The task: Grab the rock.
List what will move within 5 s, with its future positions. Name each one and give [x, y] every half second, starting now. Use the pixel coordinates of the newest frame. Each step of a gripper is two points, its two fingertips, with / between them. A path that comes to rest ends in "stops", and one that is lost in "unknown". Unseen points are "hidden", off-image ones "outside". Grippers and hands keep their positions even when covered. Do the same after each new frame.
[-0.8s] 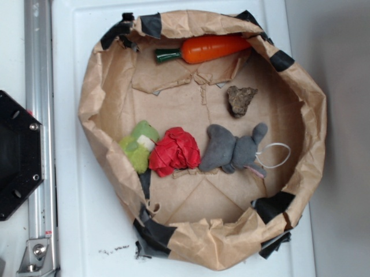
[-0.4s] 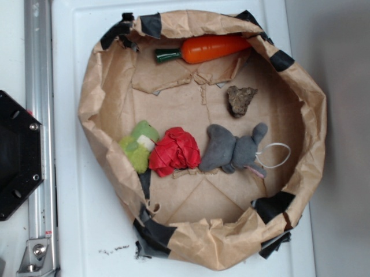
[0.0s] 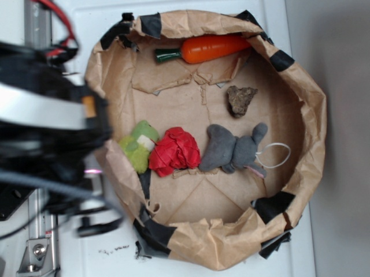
brown rock: [240, 100] [240, 100] [240, 100] hidden hidden hidden [198, 109] hidden hidden hidden hidden
gray plush bunny: [234, 151] [234, 151] [234, 151] [235, 150] [242, 149] [240, 150] [233, 153] [230, 154] stops
robot's right gripper: [80, 106]/[93, 181] [163, 84]/[185, 138] [200, 65]/[225, 112] [216, 65]/[239, 109] [233, 62]/[255, 107] [240, 61]/[256, 96] [227, 74]/[234, 93] [214, 74]/[220, 93] [216, 67]/[207, 115] [216, 78]/[179, 120] [212, 87]/[173, 122]

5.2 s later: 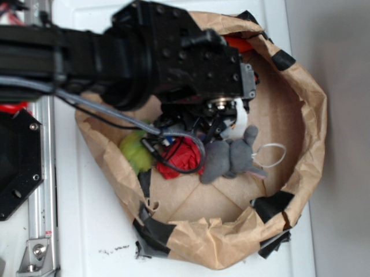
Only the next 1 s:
gray plush bunny: [231, 157] [239, 158] [241, 155]
red crumpled paper ball: [180, 156] [190, 154] [190, 151]
robot's right gripper: [214, 87]/[177, 122] [216, 91]/[188, 120] [220, 85]/[191, 124]

